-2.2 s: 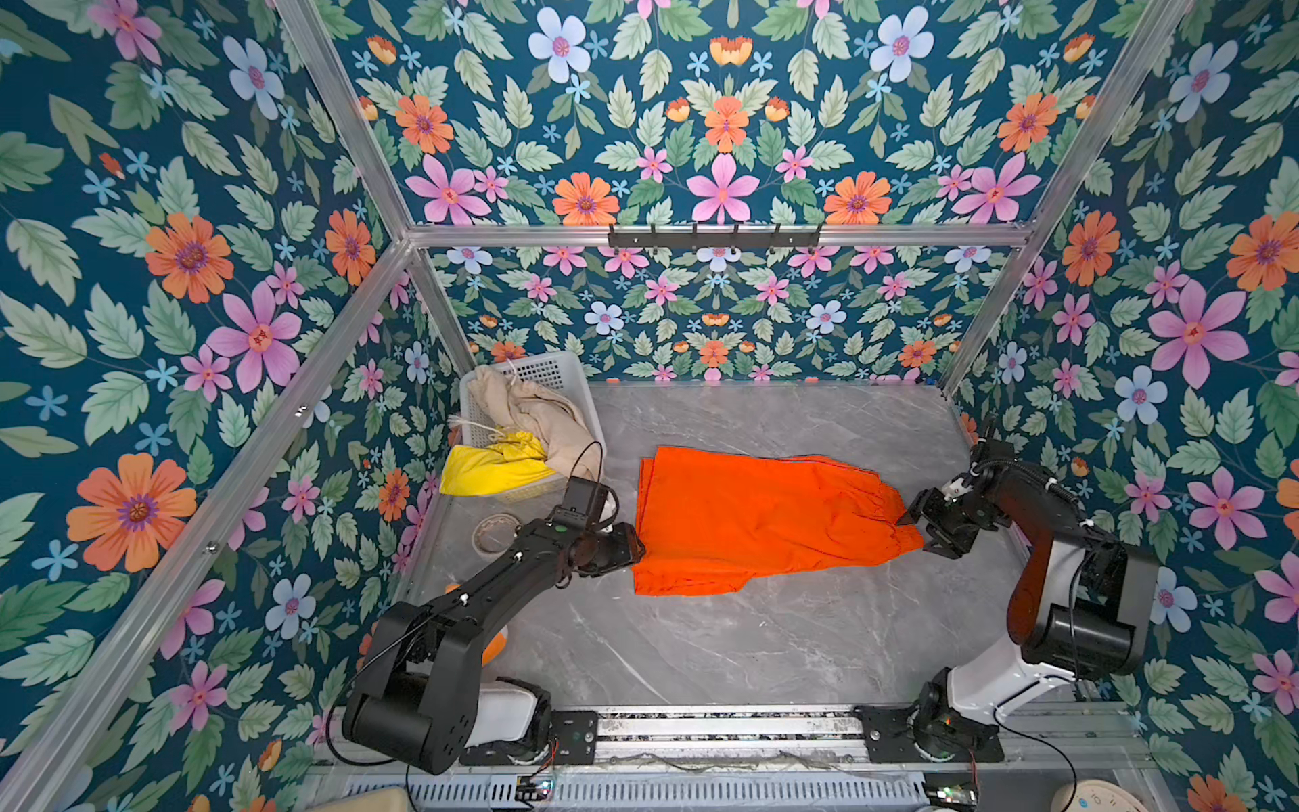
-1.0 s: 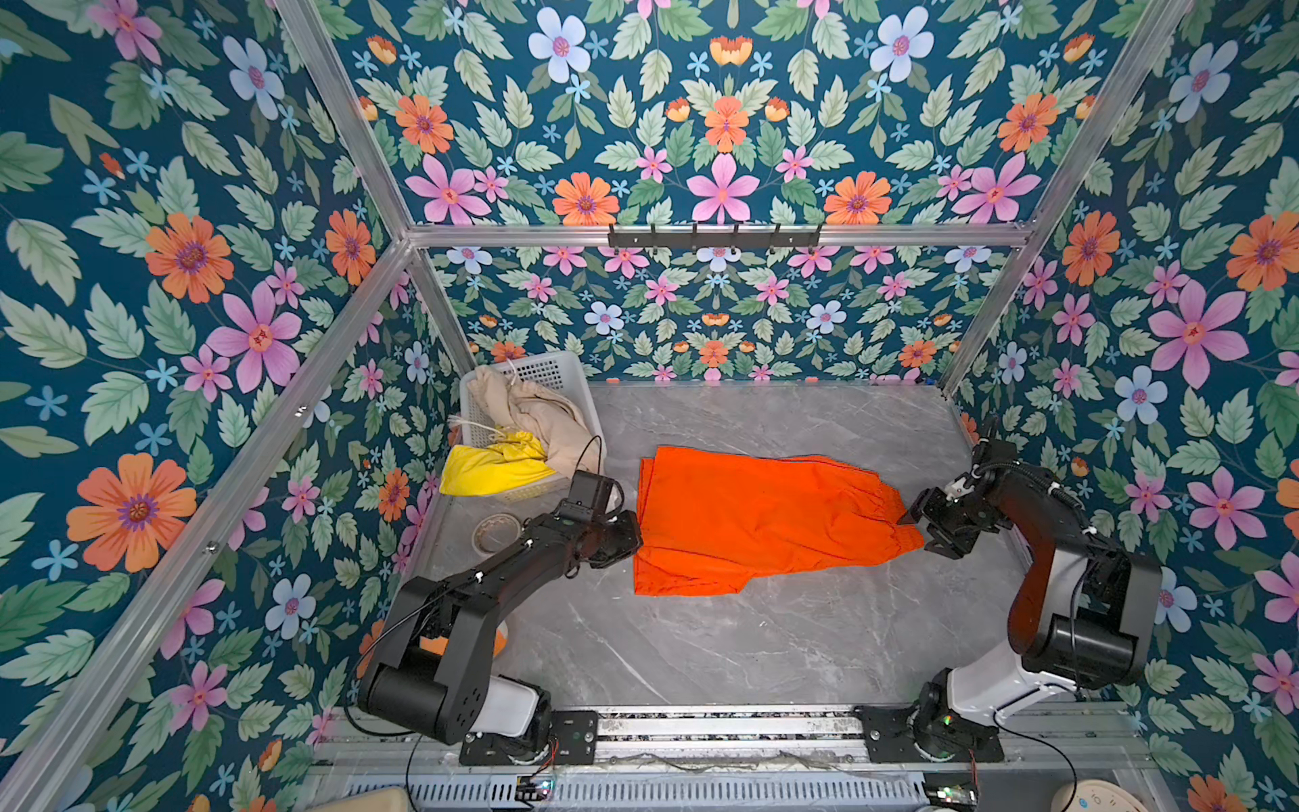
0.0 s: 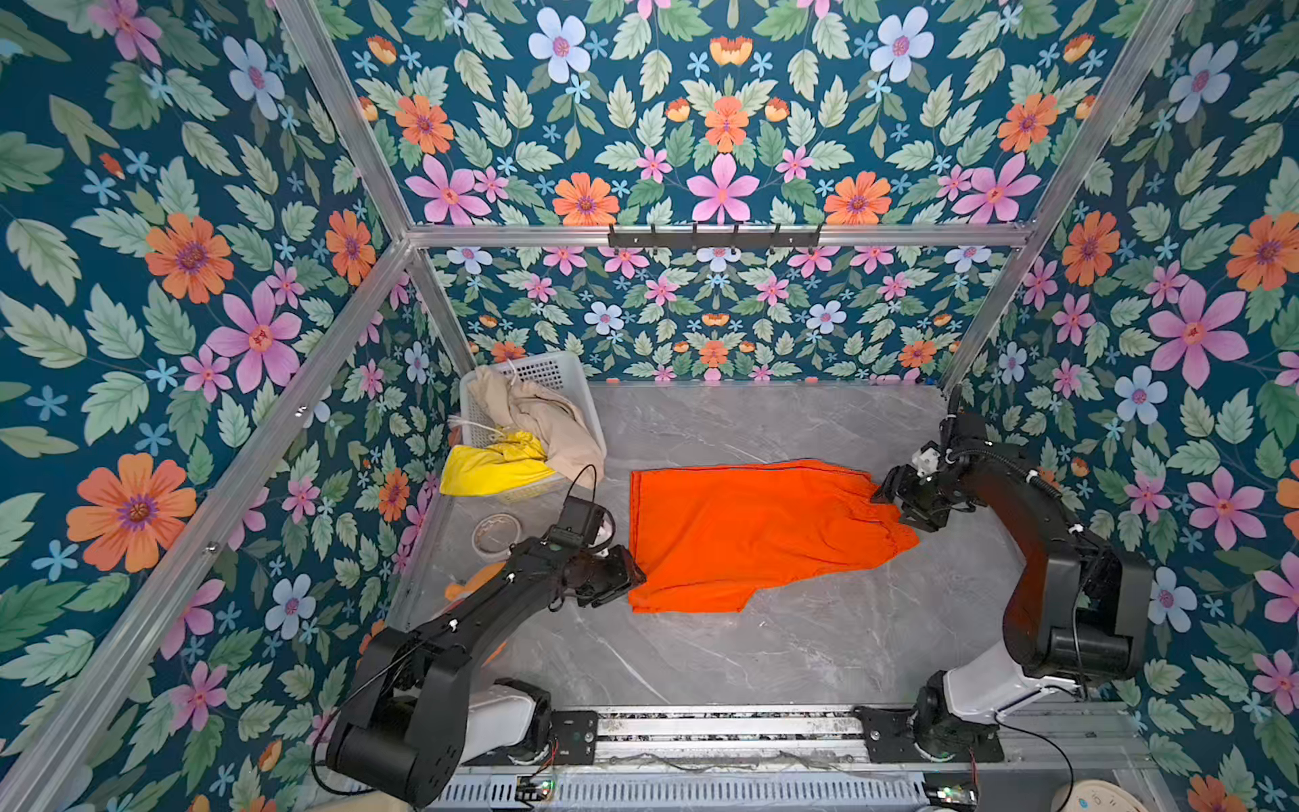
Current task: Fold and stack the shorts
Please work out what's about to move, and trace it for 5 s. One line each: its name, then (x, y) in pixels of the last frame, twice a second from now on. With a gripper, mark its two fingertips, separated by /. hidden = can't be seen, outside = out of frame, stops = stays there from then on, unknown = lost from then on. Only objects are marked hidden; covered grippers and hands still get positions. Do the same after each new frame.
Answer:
orange shorts: (757, 528) (757, 529) (757, 530) (751, 531) (741, 533) (734, 533) (723, 535) (717, 536) (715, 536) stops
robot's left gripper: (625, 590)/(645, 580) (659, 540)/(679, 533) (660, 576)/(680, 570) (639, 574)/(660, 567) (638, 571)/(660, 565) (646, 528)/(672, 524) (775, 504)/(800, 530) (827, 514)/(846, 550) (842, 524)/(858, 557) (840, 532)/(843, 537) (834, 539)/(836, 544)
robot's right gripper: (872, 498)/(897, 514) (803, 489)/(825, 501) (827, 512)/(847, 529) (908, 518)/(928, 546) (872, 530)/(885, 562) (864, 512)/(870, 520) (850, 514)/(857, 523) (852, 519)/(859, 530) (850, 518)/(857, 530) (860, 504)/(879, 547) (844, 498)/(853, 542)

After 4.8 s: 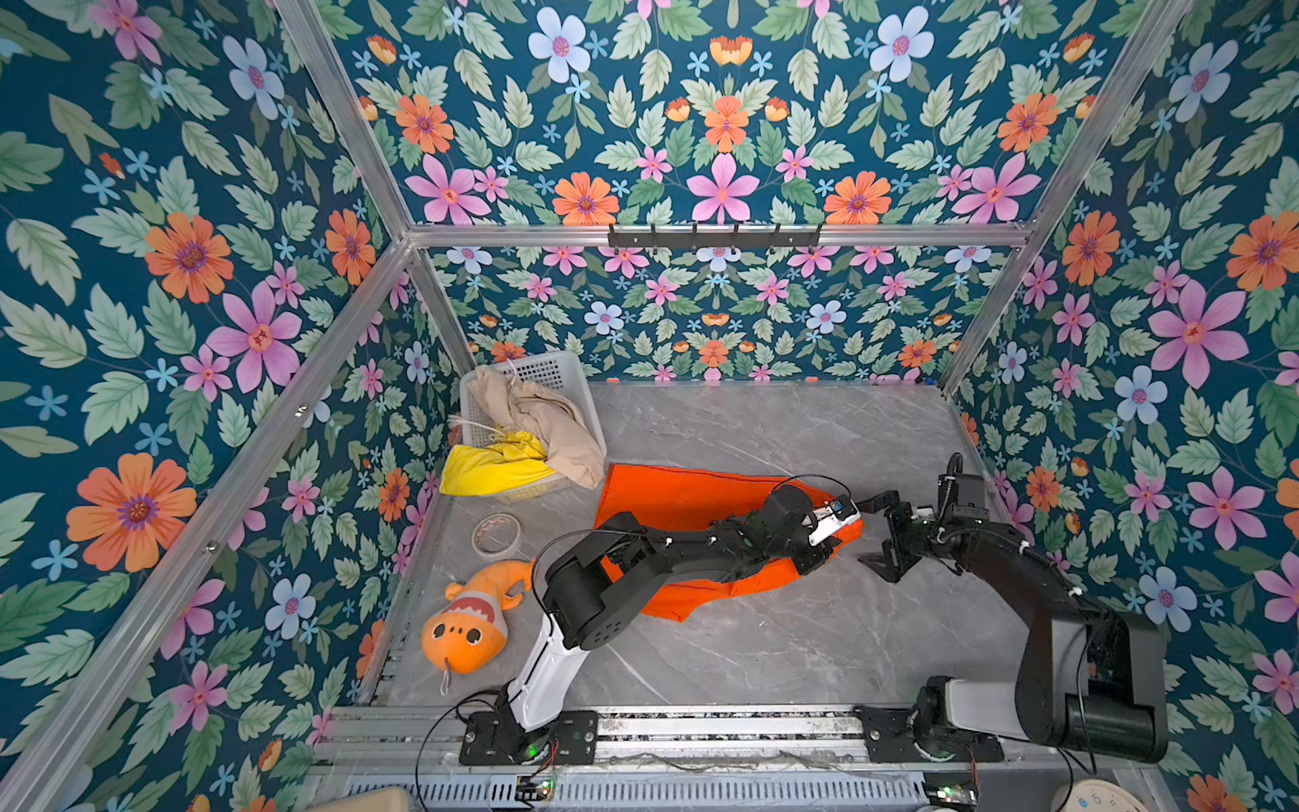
orange shorts: (708, 534) (704, 534) (742, 533) (779, 528) (781, 524) (763, 529) (756, 534) (753, 540) (749, 538) (751, 533) (761, 523)
robot's left gripper: (836, 536)/(838, 541) (837, 539)/(840, 546) (793, 501)/(817, 529) (673, 528)/(702, 528) (676, 549)/(693, 545) (692, 545)/(697, 544) (692, 545)/(698, 544) (667, 543)/(685, 537) (670, 521)/(687, 515) (677, 543)/(690, 538) (682, 537)/(695, 532)
robot's right gripper: (850, 507)/(860, 553) (833, 511)/(840, 547) (853, 508)/(855, 513) (891, 478)/(895, 482) (870, 457)/(876, 459) (811, 456)/(817, 456) (735, 483)/(742, 482) (701, 509)/(724, 509) (764, 491)/(794, 500) (803, 509)/(827, 524) (795, 511)/(807, 519)

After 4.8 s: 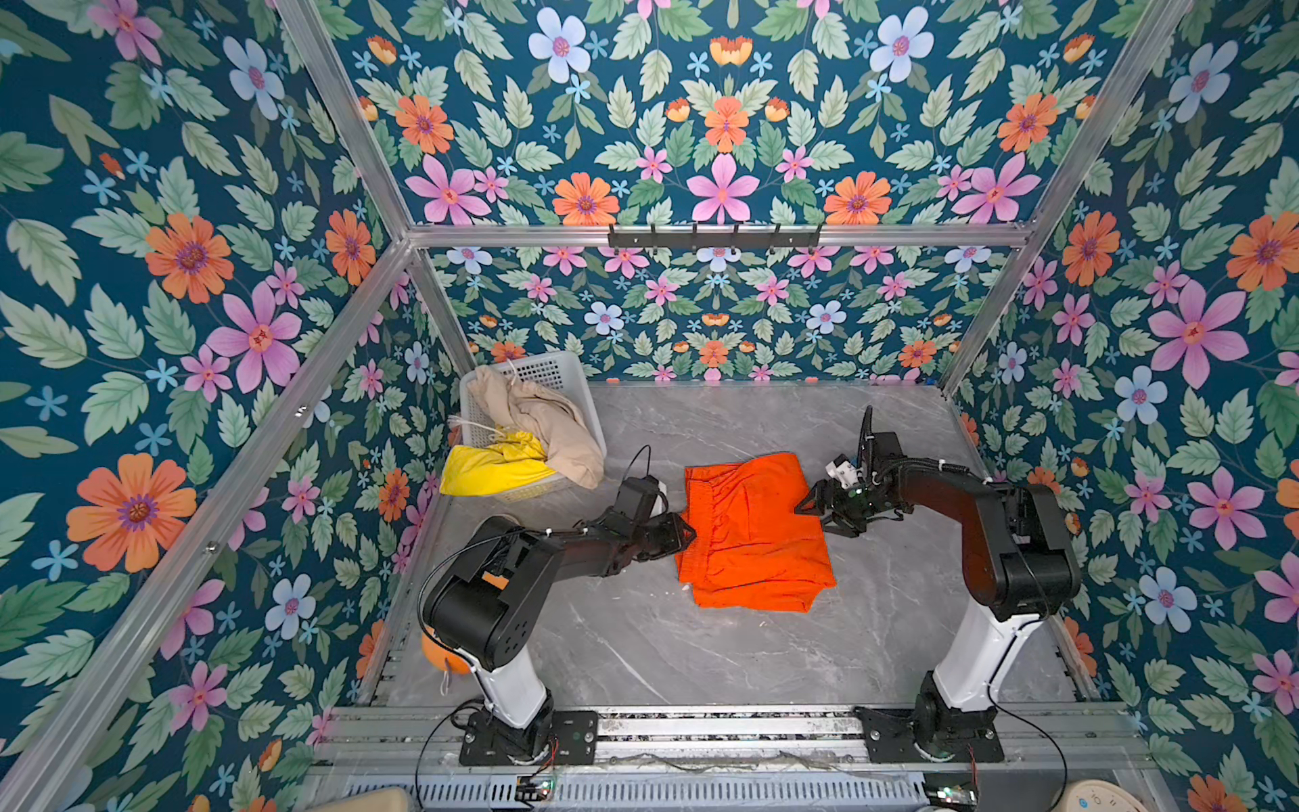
orange shorts: (753, 532) (773, 511) (826, 473) (871, 448) (889, 445) stops
robot's left gripper: (680, 540)/(692, 535) (682, 529)/(698, 523) (670, 494)/(691, 488) (668, 483)/(689, 478) (671, 473)/(692, 467) (668, 458)/(690, 453) (644, 442)/(666, 435) (580, 437)/(605, 427) (516, 420)/(547, 404) (523, 419)/(543, 408) (523, 327)/(524, 327)
robot's right gripper: (797, 510)/(817, 523) (805, 502)/(805, 502) (871, 440)/(871, 440) (921, 422)/(921, 422) (931, 409)/(950, 415) (878, 411)/(902, 415) (801, 435)/(821, 438) (813, 446)/(834, 449) (783, 438)/(807, 440) (757, 470)/(781, 472) (762, 467)/(787, 470)

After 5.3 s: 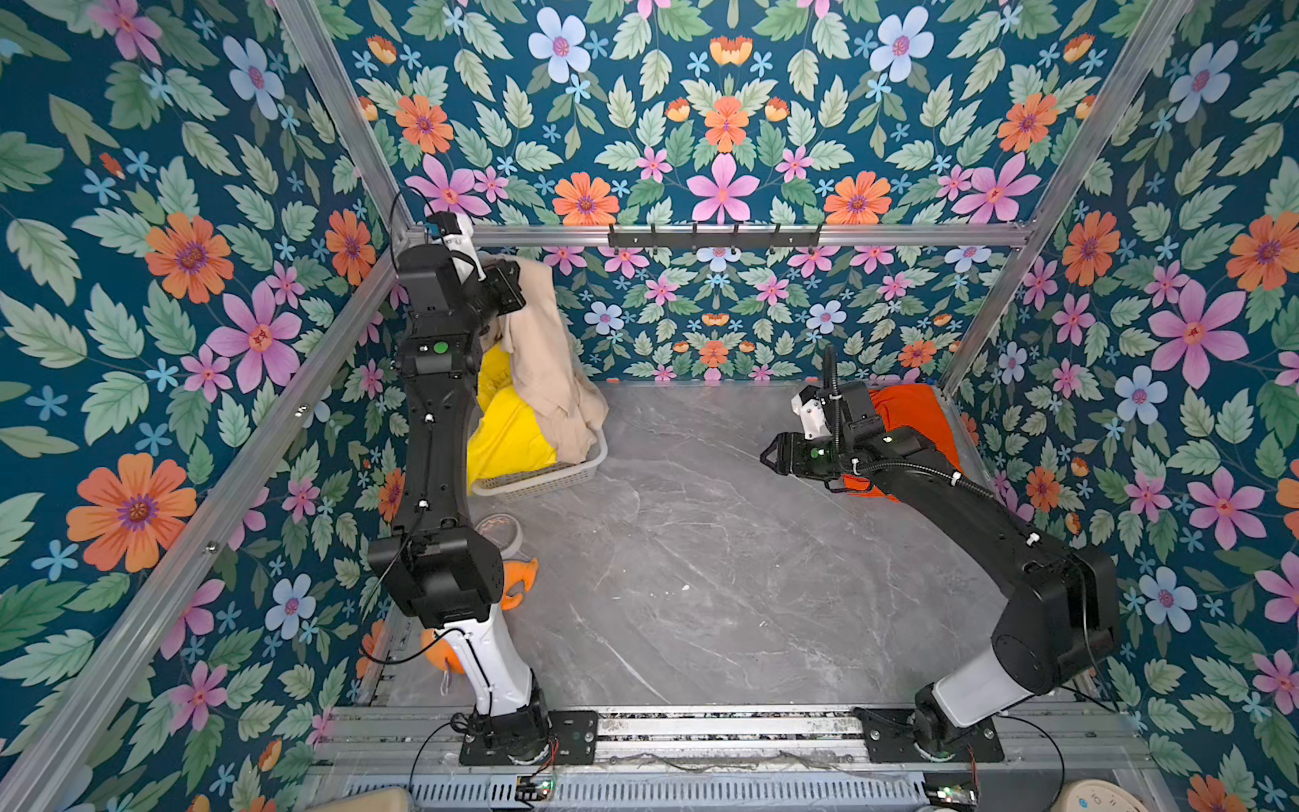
beige shorts: (542, 367) (558, 371) (547, 309) (561, 300) (567, 311) (564, 308) (561, 305) (599, 375) (637, 450) (644, 449) (651, 450)
yellow shorts: (503, 422) (509, 438) (509, 397) (522, 403) (526, 409) (527, 410) (527, 412) (531, 427) (534, 441) (540, 438) (546, 434)
robot's left gripper: (516, 264)/(516, 264) (519, 275)/(519, 275) (505, 188)/(506, 188) (503, 154)/(503, 154) (495, 180)/(495, 180) (474, 128)/(475, 128) (482, 129)/(484, 129) (624, 300)/(625, 301) (661, 346)/(664, 347) (582, 328)/(608, 334) (576, 376)/(605, 394)
robot's right gripper: (763, 458)/(787, 461) (751, 454)/(775, 458) (739, 446)/(762, 448) (724, 431)/(746, 433) (642, 440)/(662, 433) (576, 394)/(596, 382) (586, 417)/(615, 407) (673, 433)/(710, 422) (640, 405)/(672, 392) (674, 394)/(674, 394) (682, 399)/(682, 399)

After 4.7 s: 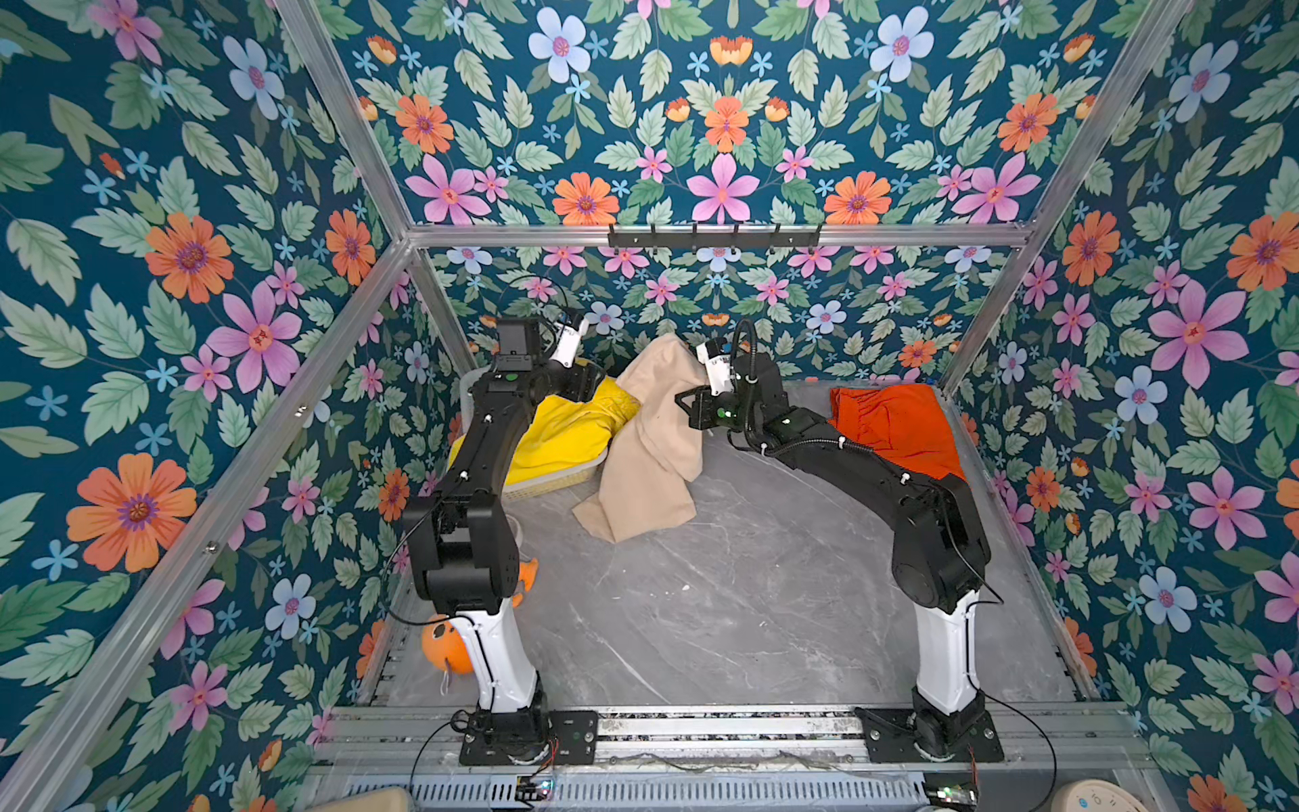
beige shorts: (649, 447) (652, 453) (668, 461) (720, 485) (731, 520) (741, 554) (745, 569) (745, 572) (744, 570) (739, 546) (763, 501)
yellow shorts: (546, 434) (546, 434) (554, 422) (544, 408) (538, 416) stops
robot's left gripper: (573, 360)/(602, 371) (589, 374)/(615, 395) (591, 357)/(592, 358) (495, 340)/(496, 341) (484, 369)/(521, 371) (588, 415)/(621, 421) (695, 506)/(717, 525) (685, 529)/(709, 547) (691, 533)/(713, 552) (699, 512)/(719, 535) (691, 486)/(714, 514)
robot's right gripper: (679, 396)/(679, 396) (684, 403)/(684, 403) (705, 401)/(705, 401) (747, 428)/(747, 428) (763, 468)/(763, 468) (804, 554)/(829, 555) (820, 597)/(857, 605) (813, 590)/(851, 602) (803, 613)/(839, 631) (806, 531)/(806, 531) (788, 416)/(788, 416)

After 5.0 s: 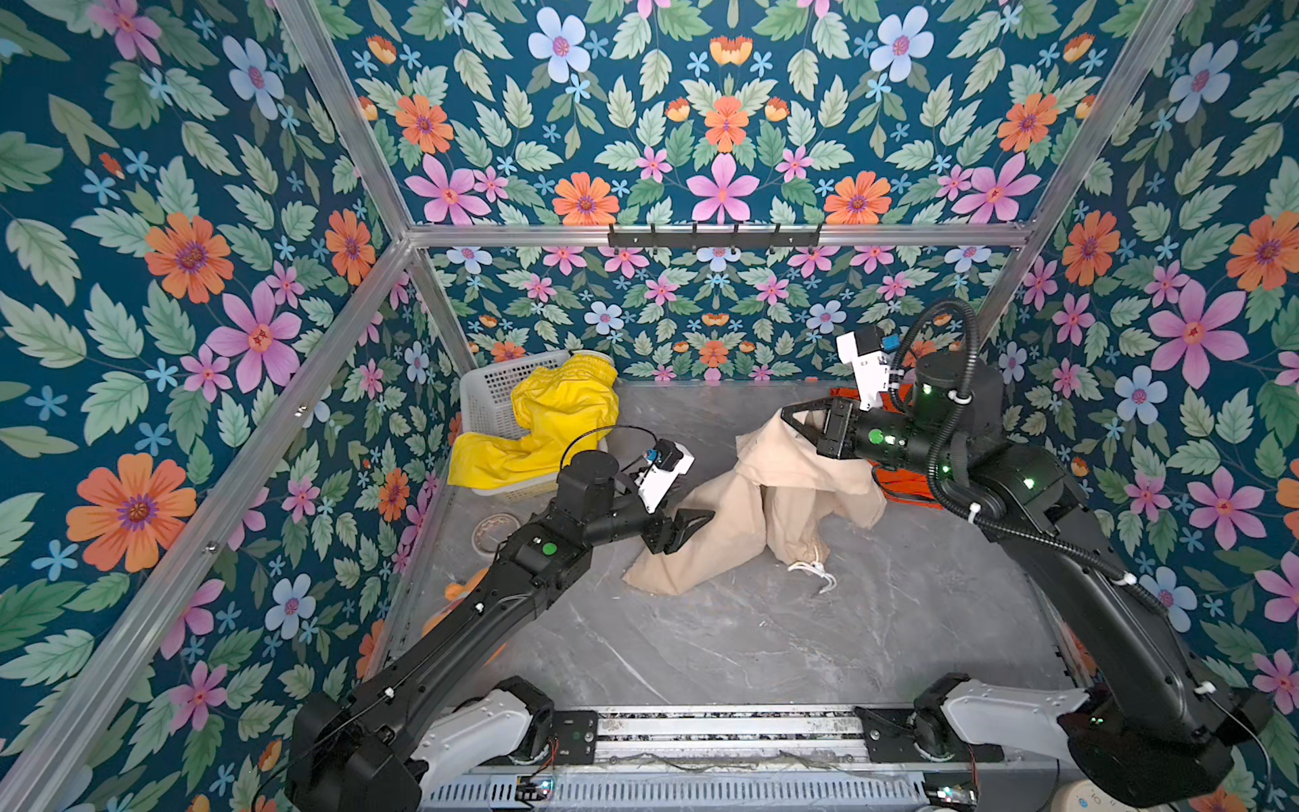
beige shorts: (763, 501) (727, 520) (725, 523) (725, 524) (720, 523) (710, 527) (705, 531) (706, 531) (708, 530) (727, 519) (753, 487)
robot's left gripper: (691, 486)/(714, 514) (681, 498)/(705, 519) (727, 515)/(741, 546) (789, 541)/(785, 580) (782, 515)/(783, 531) (763, 483)/(765, 497) (770, 483)/(772, 497) (773, 474)/(776, 487) (775, 472)/(778, 484) (757, 441)/(773, 468) (695, 429)/(721, 458)
robot's right gripper: (788, 415)/(788, 415) (710, 396)/(733, 400) (753, 443)/(784, 444) (827, 503)/(858, 511) (839, 531)/(871, 536) (784, 554)/(809, 526) (779, 540)/(804, 523) (777, 545)/(796, 533) (775, 537)/(801, 534) (781, 490)/(783, 490) (793, 371)/(794, 371)

